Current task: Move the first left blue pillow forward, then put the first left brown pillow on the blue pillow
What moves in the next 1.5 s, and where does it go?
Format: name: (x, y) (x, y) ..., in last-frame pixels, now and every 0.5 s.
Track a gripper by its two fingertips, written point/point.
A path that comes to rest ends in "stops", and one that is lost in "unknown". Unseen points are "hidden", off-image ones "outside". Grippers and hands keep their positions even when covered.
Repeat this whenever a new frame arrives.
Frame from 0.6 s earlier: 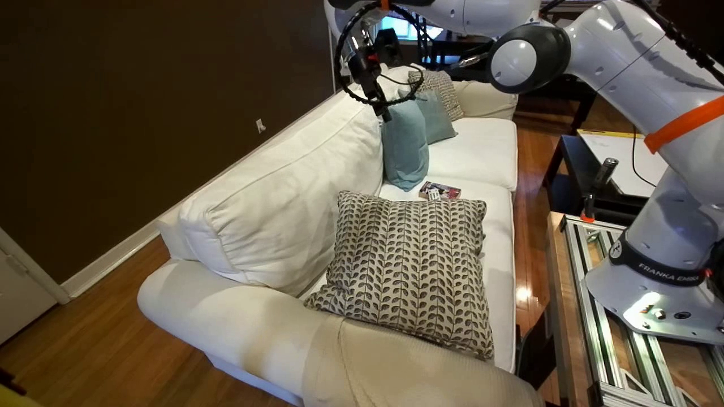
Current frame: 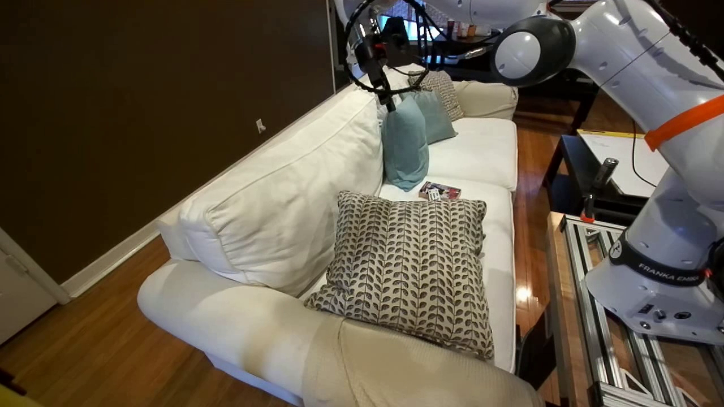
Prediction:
gripper: (394, 111)/(387, 104) (388, 99)/(383, 94) (363, 86)/(362, 87) (359, 86)/(358, 84)

